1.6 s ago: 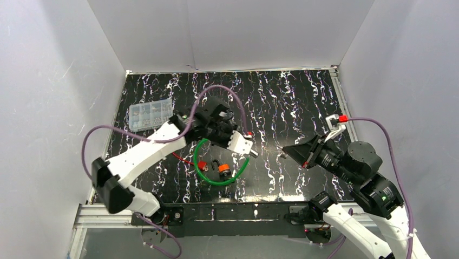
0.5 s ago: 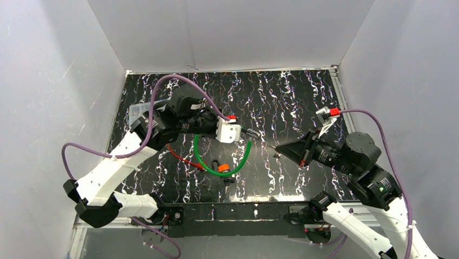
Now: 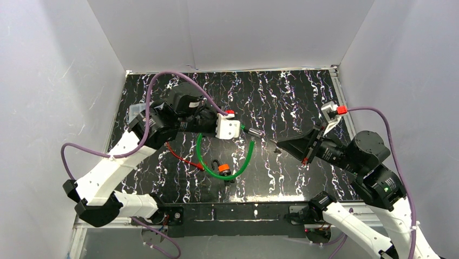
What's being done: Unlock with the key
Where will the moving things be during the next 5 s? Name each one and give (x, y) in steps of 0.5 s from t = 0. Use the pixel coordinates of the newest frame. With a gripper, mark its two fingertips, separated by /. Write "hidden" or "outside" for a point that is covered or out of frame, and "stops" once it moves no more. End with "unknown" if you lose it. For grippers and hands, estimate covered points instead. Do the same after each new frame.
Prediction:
green cable lock: (226, 151) (226, 151) (227, 152) (227, 151) (225, 149) (223, 146) (220, 144) (216, 141) (210, 162) stops
small key: (275, 145) (273, 142) (271, 140) (270, 140) (268, 137) (265, 134) (262, 134) (261, 133) (265, 132) (272, 137) (281, 143)
left gripper: (239, 130)/(240, 125) (240, 131)/(241, 126) (240, 131)/(242, 126) (240, 130)/(242, 125) (240, 128)/(241, 123) (240, 126)/(240, 121) (240, 126)/(240, 121) (240, 125)/(240, 120) (239, 128)/(240, 116) (229, 152)/(236, 144) (232, 164)/(240, 156)
right gripper: (277, 145)/(278, 142) (274, 142)/(275, 140) (271, 140)/(272, 138) (270, 140)/(271, 137) (268, 137)/(269, 135) (266, 135)/(266, 133) (263, 134)/(264, 132) (262, 133)/(263, 131) (267, 132)/(268, 129) (273, 137)/(273, 135) (282, 143)/(282, 141)

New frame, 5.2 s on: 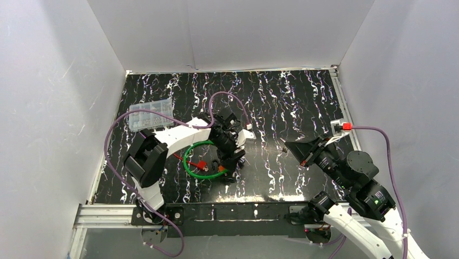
green cable lock: (212, 160) (214, 157) (215, 151) (208, 105) (208, 85) (212, 81) (216, 77) (217, 75) stops
small key: (284, 145) (285, 145) (285, 143) (271, 125) (264, 105) (263, 84) (261, 68) (258, 73) (255, 79) (259, 82) (262, 85)
left gripper: (233, 168)/(242, 160) (233, 167)/(240, 162) (234, 164)/(239, 160) (232, 117)/(235, 113) (232, 94)/(235, 89) (235, 87)/(237, 82) (237, 81)/(239, 76) (237, 80)/(239, 75) stops
right gripper: (285, 145)/(285, 142) (286, 144)/(287, 142) (286, 143)/(287, 141) (271, 126)/(272, 123) (265, 106)/(266, 104) (264, 86)/(265, 83) (263, 70)/(264, 68) (260, 76)/(261, 73) (257, 81)/(257, 79) (260, 84)/(261, 82) (263, 87)/(264, 85)

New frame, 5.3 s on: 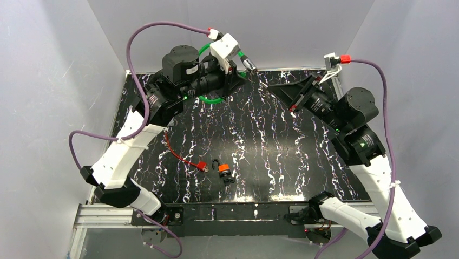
green cable lock: (219, 73) (218, 105) (214, 113) (206, 110) (199, 108) (192, 106) (191, 107) (194, 107) stops
small key: (265, 86) (278, 109) (263, 125) (257, 117) (251, 108) (244, 100) (236, 107) (236, 117) (235, 116) (234, 113) (233, 111)
left gripper: (243, 82)/(245, 77) (237, 112)/(241, 109) (233, 121)/(237, 118) (225, 118)/(230, 116) (218, 116)/(223, 114) (211, 114)/(216, 111) (208, 114)/(213, 112) (211, 115)/(216, 113) stops
right gripper: (268, 89)/(268, 87) (280, 112)/(281, 110) (263, 129)/(265, 127) (258, 120)/(260, 118) (252, 111)/(254, 110) (246, 103)/(248, 102) (238, 109)/(240, 108) (236, 120)/(238, 118) (235, 119)/(238, 117) (234, 116)/(237, 114) (233, 114)/(235, 111)

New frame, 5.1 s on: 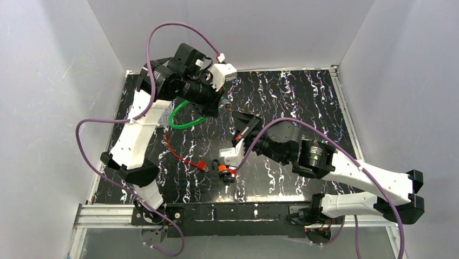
green cable lock: (197, 109) (198, 109) (199, 110) (202, 112) (197, 126) (201, 147) (214, 170) (214, 170) (214, 170) (214, 170) (219, 139)
small key: (232, 110) (233, 110) (234, 111) (236, 116) (249, 124) (262, 129) (271, 130) stops
left gripper: (213, 117)/(218, 115) (213, 118)/(218, 116) (214, 119)/(219, 117) (216, 122)/(221, 120) (211, 138)/(215, 136) (210, 151)/(216, 149) (214, 159)/(224, 157) (208, 189)/(213, 181) (208, 192)/(212, 185) (214, 192)/(217, 187) (220, 161)/(222, 156)
right gripper: (233, 113)/(235, 111) (234, 113)/(236, 111) (235, 113)/(237, 112) (237, 119)/(239, 117) (251, 127)/(253, 125) (263, 132)/(265, 130) (273, 133)/(275, 132) stops

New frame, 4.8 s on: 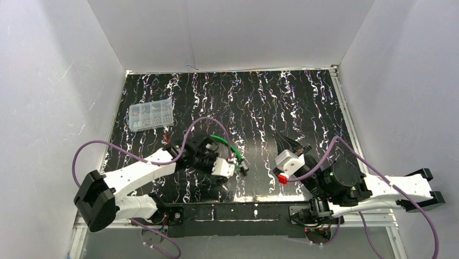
green cable lock: (219, 155) (220, 114) (213, 102) (211, 113) (212, 118) (215, 120) stops
small key: (274, 130) (275, 132) (265, 134) (256, 141) (256, 143) (261, 142) stops
left gripper: (223, 174)/(225, 170) (216, 141)/(217, 136) (209, 130)/(209, 125) (219, 131)/(219, 126) (227, 133)/(228, 128) (233, 134)/(234, 129) (235, 136)/(236, 131) stops
right gripper: (275, 133)/(277, 132) (275, 134)/(278, 133) (267, 138)/(269, 136) (257, 145)/(259, 143) (256, 146)/(258, 144) (261, 145)/(263, 142) stops

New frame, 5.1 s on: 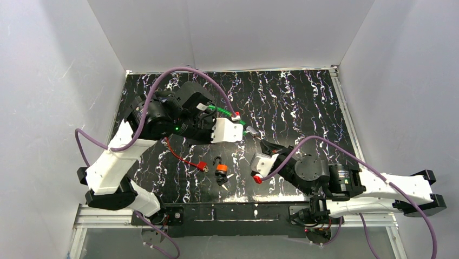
green cable lock: (218, 122) (218, 120) (218, 121) (218, 121) (218, 121) (219, 122) (217, 122) (212, 124) (207, 122) (208, 125) (212, 123)
small key: (260, 139) (260, 139) (260, 138) (260, 138) (259, 137) (258, 137) (256, 137) (250, 140) (246, 138) (245, 141) (257, 141)
right gripper: (260, 142)/(263, 140) (261, 141)/(263, 139) (261, 141)/(263, 139) (261, 141)/(263, 139) (260, 140)/(262, 138) (259, 141)/(261, 139) (257, 141)/(259, 139) (250, 144)/(252, 142) (247, 142)/(249, 140) (245, 143)/(247, 141) (242, 149)/(253, 134)

